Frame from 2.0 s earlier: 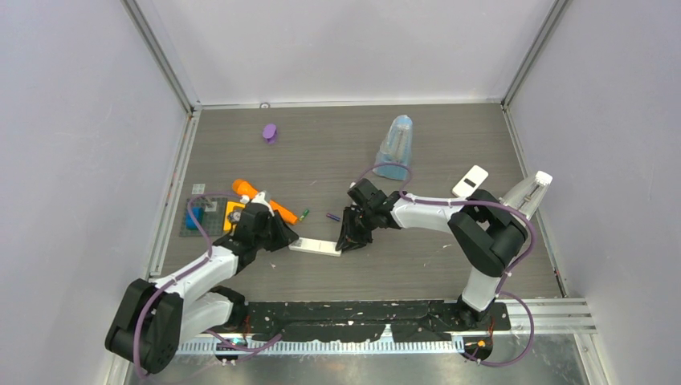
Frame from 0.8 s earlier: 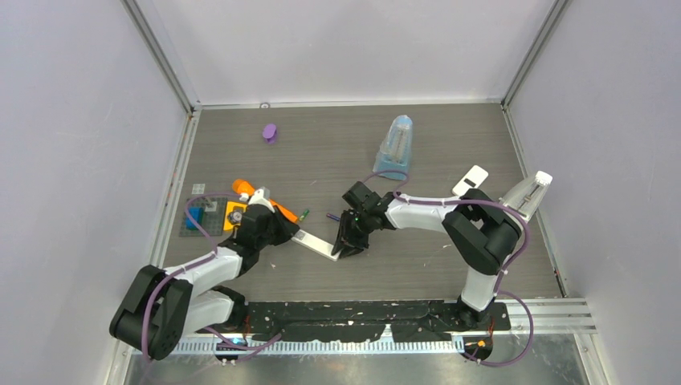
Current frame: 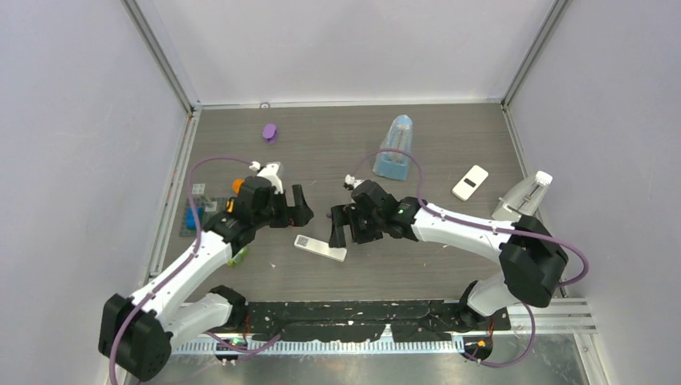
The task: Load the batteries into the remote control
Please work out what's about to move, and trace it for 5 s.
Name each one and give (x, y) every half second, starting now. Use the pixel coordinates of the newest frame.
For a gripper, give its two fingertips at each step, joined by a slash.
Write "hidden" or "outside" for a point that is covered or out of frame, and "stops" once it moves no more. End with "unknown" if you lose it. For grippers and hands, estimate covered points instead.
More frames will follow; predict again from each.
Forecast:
slim white remote with buttons: (320, 248) (322, 244) (323, 241) (324, 230) (323, 190) (321, 178) (319, 166) (317, 160) (312, 174) stops
robot's left gripper: (284, 213)/(311, 212) (256, 222)/(285, 214) (253, 231)/(281, 223) (275, 235)/(299, 228) (317, 212)/(329, 208) (334, 196)/(334, 194) (324, 181)/(331, 179) (318, 177)/(328, 174) (310, 188)/(320, 187) (303, 191)/(321, 191) (290, 175)/(320, 174)
robot's right gripper: (330, 245)/(355, 240) (319, 256)/(336, 234) (320, 253)/(328, 242) (326, 233)/(335, 227) (317, 191)/(321, 196) (319, 181)/(320, 186) (344, 168)/(359, 178) (425, 183)/(451, 195) (444, 195)/(469, 210) (458, 194)/(484, 212) (464, 182)/(488, 200)

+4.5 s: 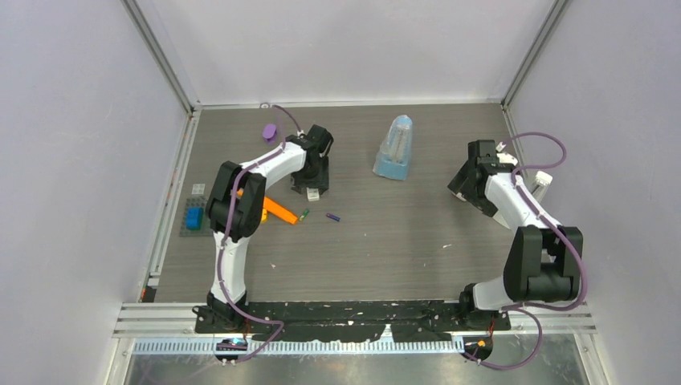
wide white remote with black label: (470, 182) (470, 182) (470, 182) (471, 182) (446, 177) (398, 186) (373, 185) (364, 182) (344, 190) (338, 189) (335, 188)
small white battery cover: (463, 191) (463, 191) (463, 191) (465, 192) (442, 189) (399, 204) hidden hidden (346, 213) hidden hidden
robot's left gripper: (302, 191)/(321, 191) (289, 174)/(320, 172) (281, 171)/(313, 168) (269, 172)/(302, 169) (266, 177)/(299, 176) (288, 185)/(314, 187) (343, 183)/(347, 193) (348, 173)/(350, 188) (331, 163)/(344, 171) (331, 181)/(343, 179) (337, 182)/(340, 182)
robot's right gripper: (459, 194)/(485, 212) (464, 182)/(488, 199) (460, 181)/(485, 197) (461, 187)/(476, 196) (439, 185)/(455, 194) (389, 198)/(402, 199) (374, 199)/(372, 195) (365, 198)/(364, 191) (339, 209)/(352, 197) (336, 206)/(354, 191) (338, 207)/(357, 191)

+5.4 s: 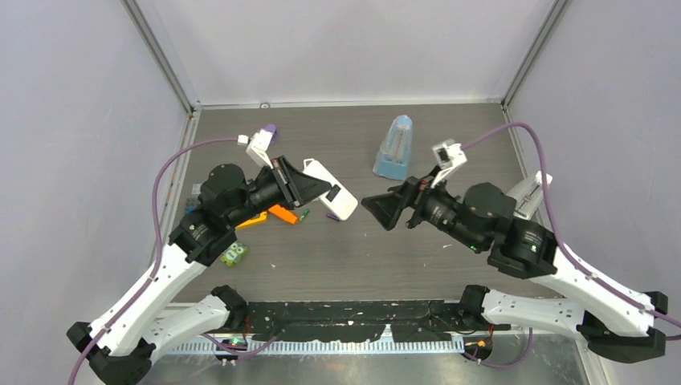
wide white remote with black label: (330, 189) (327, 188) (326, 189) (324, 193) (324, 187) (321, 194) (317, 206) (323, 221) (328, 229) (333, 233) (330, 219)
small white battery cover: (344, 206) (345, 204) (345, 204) (344, 206) (348, 196) (359, 194) (371, 198) (383, 220) (388, 231) hidden (388, 231)
robot's left gripper: (327, 184)/(330, 183) (325, 181)/(326, 179) (323, 180)/(323, 178) (318, 185)/(316, 183) (315, 177)/(315, 175) (313, 184)/(314, 182) (311, 202)/(315, 201) (319, 216)/(323, 217) (329, 224)/(332, 227) (334, 227)/(335, 230) (337, 211)/(339, 216)
robot's right gripper: (361, 199)/(386, 189) (339, 192)/(356, 197) (344, 192)/(346, 194) (342, 198)/(343, 199) (343, 191)/(349, 196) (347, 198)/(348, 199) (373, 198)/(375, 199) (384, 225)/(393, 226) (362, 209)/(385, 209) (348, 247)/(355, 228) (339, 234)/(340, 231)

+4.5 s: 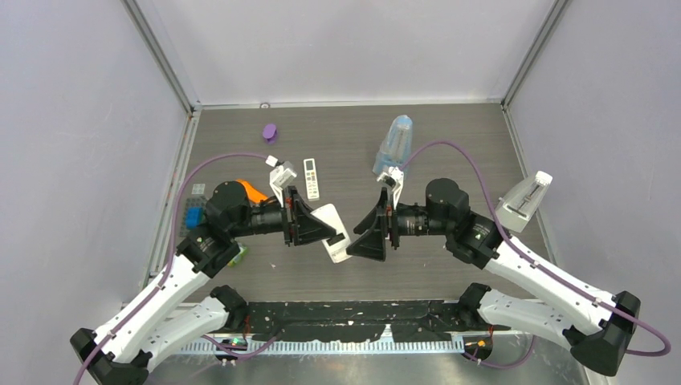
wide white remote with black label: (333, 233) (330, 218) (312, 217) (294, 216) (276, 215) (278, 217) (279, 217) (280, 218) (285, 216) (287, 209) (285, 200)
robot's left gripper: (334, 227)/(335, 230) (338, 210)/(339, 215) (328, 204)/(330, 206) (284, 207)/(288, 206) (277, 207)/(282, 206) (280, 210)/(284, 209) (280, 211)/(284, 209) (282, 209)/(286, 209) (289, 208)/(293, 207) (290, 199)/(292, 198) (286, 190)/(288, 188)
robot's right gripper: (348, 248)/(354, 229) (338, 233)/(339, 231) (334, 223)/(342, 215) (332, 209)/(345, 204) (332, 214)/(341, 207) (334, 219)/(341, 213) (336, 218)/(338, 217) (337, 230)/(338, 229) (347, 263)/(346, 261) (331, 224)/(332, 224) (329, 212)/(330, 213)

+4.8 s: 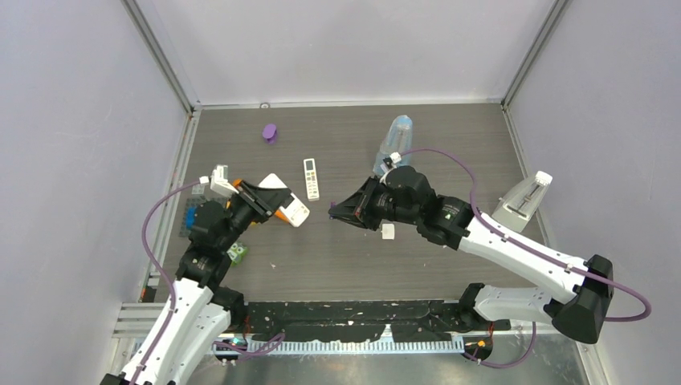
wide white remote with black label: (284, 200) (286, 199) (289, 198) (291, 197) (291, 197) (291, 199) (293, 200) (297, 200) (302, 203) (306, 206) (306, 206)
purple-blue battery: (332, 211) (321, 213) (311, 215) (302, 217) (303, 217) (304, 217) (306, 218) (309, 217) (312, 221) (313, 227) (314, 228)
robot's left gripper: (285, 190)/(287, 188) (287, 187)/(289, 185) (292, 187)/(294, 185) (294, 188)/(296, 186) (294, 188)/(296, 186) (294, 189)/(297, 188) (295, 191)/(297, 189) (298, 191)/(300, 188) (306, 193)/(308, 191) (311, 199)/(313, 197) (312, 199)/(314, 198)
robot's right gripper: (331, 213)/(333, 214) (317, 216)/(318, 218) (306, 218)/(308, 220) (305, 219)/(306, 220) (307, 215)/(308, 217) (306, 216)/(309, 219) (307, 211)/(312, 218) (303, 201)/(323, 224) (313, 209)/(339, 216) (319, 217)/(344, 219) (319, 222)/(343, 223)

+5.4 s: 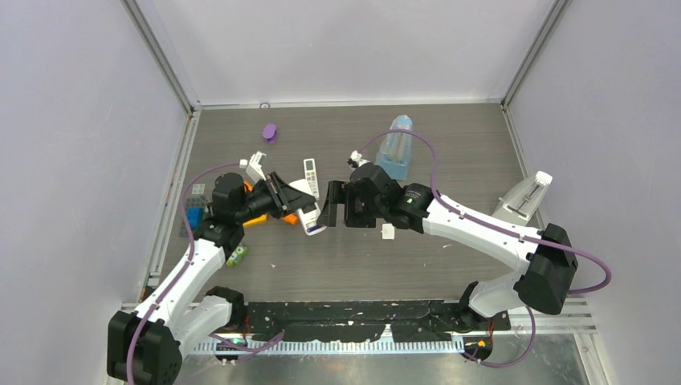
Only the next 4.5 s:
robot's right gripper: (319, 222)/(346, 223) (309, 222)/(334, 222) (306, 229)/(328, 228) (311, 231)/(325, 231) (312, 231)/(325, 231) (311, 229)/(324, 228) (307, 226)/(326, 226) (308, 226)/(328, 227) (310, 224)/(323, 227) (313, 221)/(319, 223)

